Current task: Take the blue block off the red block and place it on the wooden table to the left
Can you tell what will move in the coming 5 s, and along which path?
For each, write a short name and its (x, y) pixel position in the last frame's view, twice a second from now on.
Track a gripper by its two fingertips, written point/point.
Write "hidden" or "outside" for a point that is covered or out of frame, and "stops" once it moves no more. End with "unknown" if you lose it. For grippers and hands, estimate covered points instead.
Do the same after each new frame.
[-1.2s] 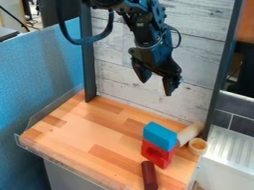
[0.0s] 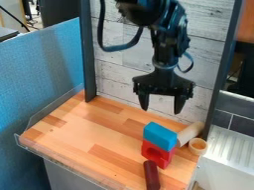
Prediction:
blue rectangular block: (160, 136) (160, 136) (160, 136) (160, 136) (160, 136) (160, 136) (155, 129) (149, 120) (138, 112) (117, 113) (115, 120)
black robot gripper: (145, 110)/(176, 114) (146, 126)/(176, 120) (145, 129)/(171, 117) (147, 130)/(168, 117) (144, 132)/(163, 119) (145, 139)/(162, 126) (142, 132)/(158, 121) (138, 123)/(154, 113) (128, 114)/(145, 108) (109, 111)/(125, 111) (109, 117)/(123, 120)

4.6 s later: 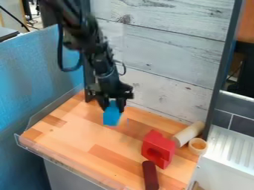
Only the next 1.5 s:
blue rectangular block: (112, 113) (116, 122) stops
black robot gripper: (106, 111)/(121, 112) (110, 119)/(124, 122) (109, 121)/(126, 124) (106, 113)/(127, 115)

